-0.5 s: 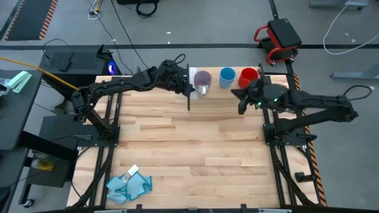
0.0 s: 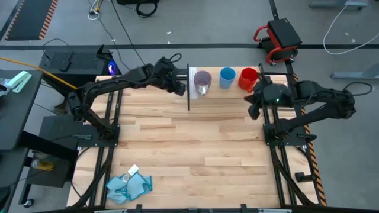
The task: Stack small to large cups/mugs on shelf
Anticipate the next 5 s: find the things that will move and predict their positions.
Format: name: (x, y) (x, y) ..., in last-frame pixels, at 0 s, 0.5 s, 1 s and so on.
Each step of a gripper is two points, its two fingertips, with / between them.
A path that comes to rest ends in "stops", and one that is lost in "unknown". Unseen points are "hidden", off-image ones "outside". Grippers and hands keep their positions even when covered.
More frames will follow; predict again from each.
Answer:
robot's left gripper: (186, 90)/(187, 90) (168, 90)/(168, 90) (153, 91)/(153, 91) (155, 91)/(155, 92) (157, 102)/(157, 102) (147, 104)/(147, 105) (137, 105)/(137, 106) (140, 111)/(140, 112) (148, 118)/(148, 119) (153, 123)/(153, 124) (153, 123)/(153, 124)
robot's right gripper: (245, 97)/(245, 97) (245, 107)/(245, 107) (250, 105)/(250, 105) (259, 103)/(259, 103) (268, 114)/(268, 114) (280, 112)/(280, 112) (285, 107)/(285, 107) (271, 116)/(270, 116) (259, 129)/(259, 128) (242, 140)/(242, 140) (242, 141)/(241, 140)

